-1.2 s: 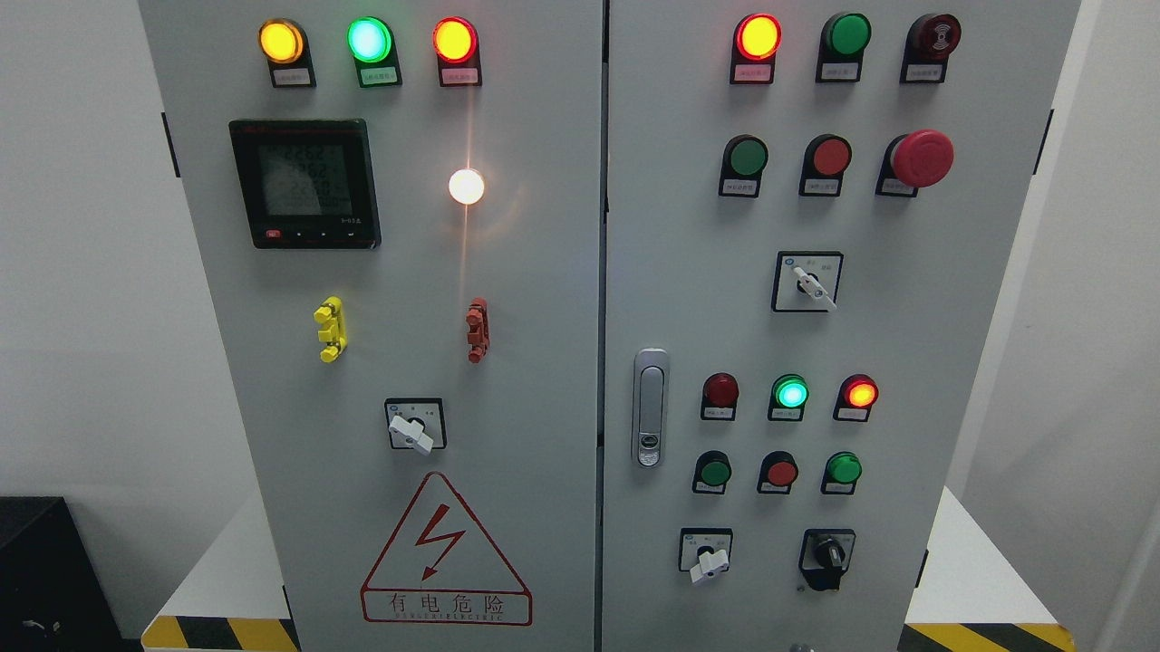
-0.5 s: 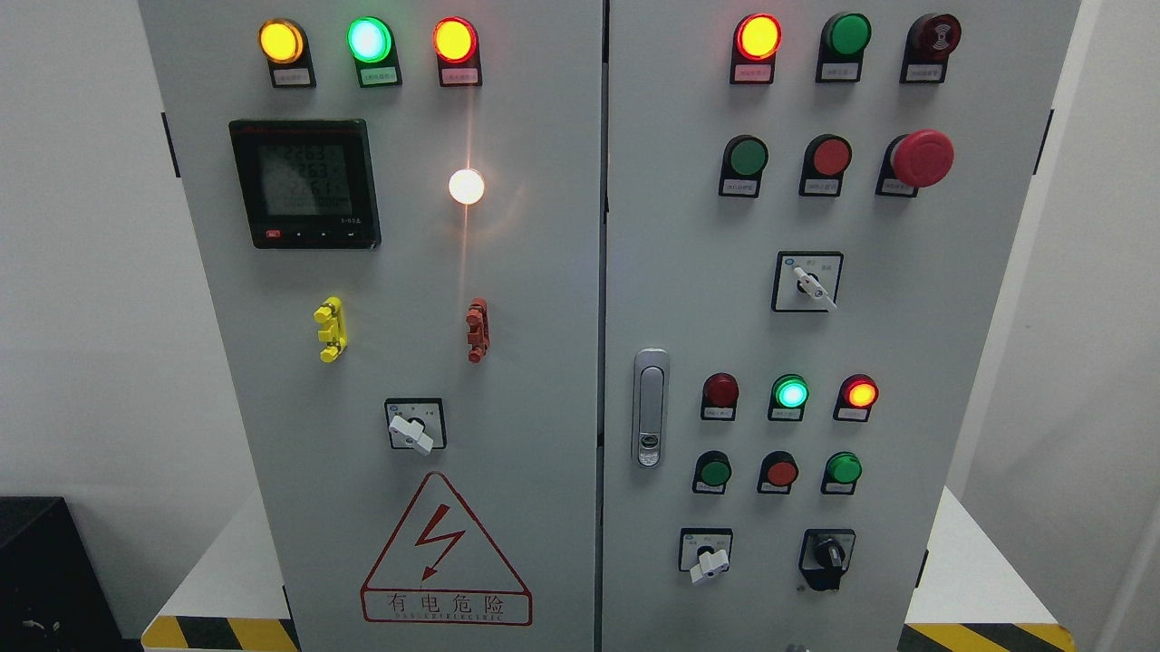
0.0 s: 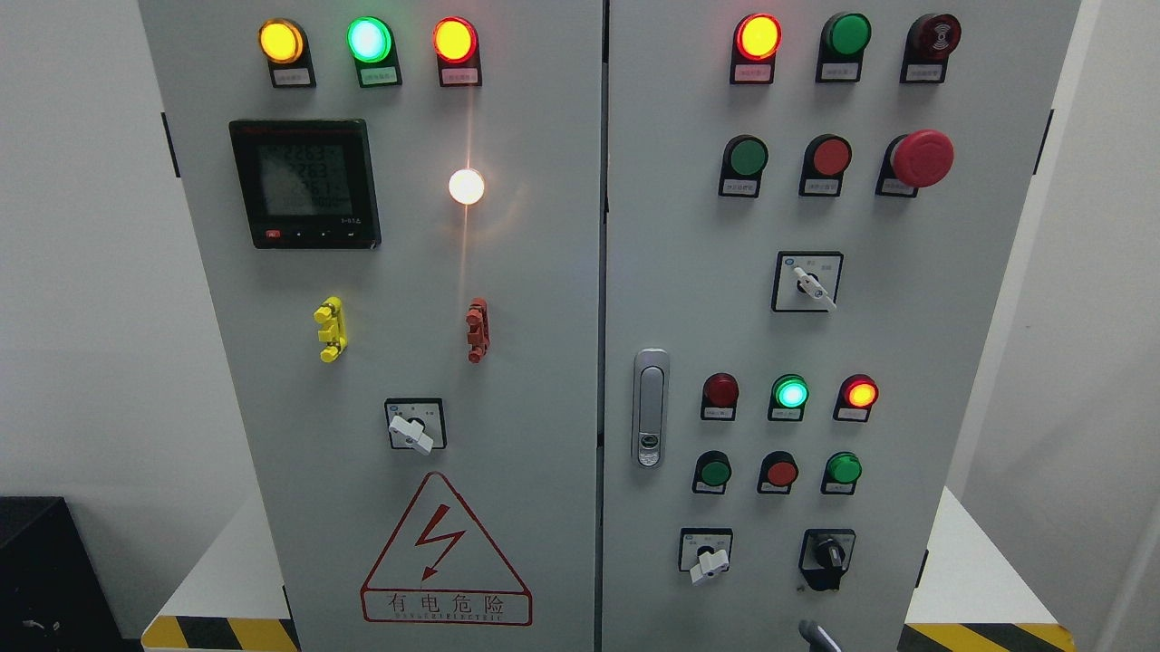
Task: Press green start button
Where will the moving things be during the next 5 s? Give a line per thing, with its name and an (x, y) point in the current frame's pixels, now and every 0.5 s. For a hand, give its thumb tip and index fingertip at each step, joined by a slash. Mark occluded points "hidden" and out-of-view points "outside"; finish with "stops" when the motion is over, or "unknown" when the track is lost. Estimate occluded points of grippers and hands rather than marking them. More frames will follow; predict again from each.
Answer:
five-fingered robot hand: (754, 650)/(805, 625) (739, 650)/(806, 593) (726, 650)/(783, 559) (714, 636)/(766, 533) (702, 616)/(752, 508) (695, 598)/(740, 493) (688, 584)/(729, 482) (681, 577)/(721, 475) stops

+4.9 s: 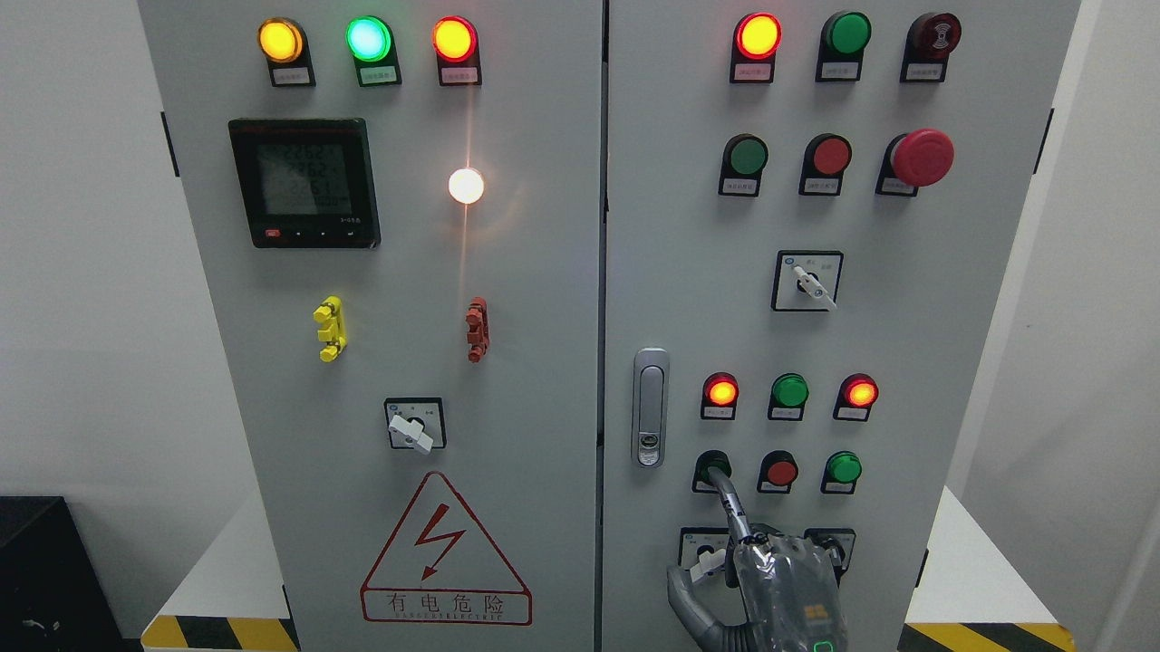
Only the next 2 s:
five-fingered robot hand: (674, 570)/(712, 471) (691, 587)/(740, 485) (707, 604)/(768, 500) (741, 635)/(792, 521) (769, 650)/(804, 534)

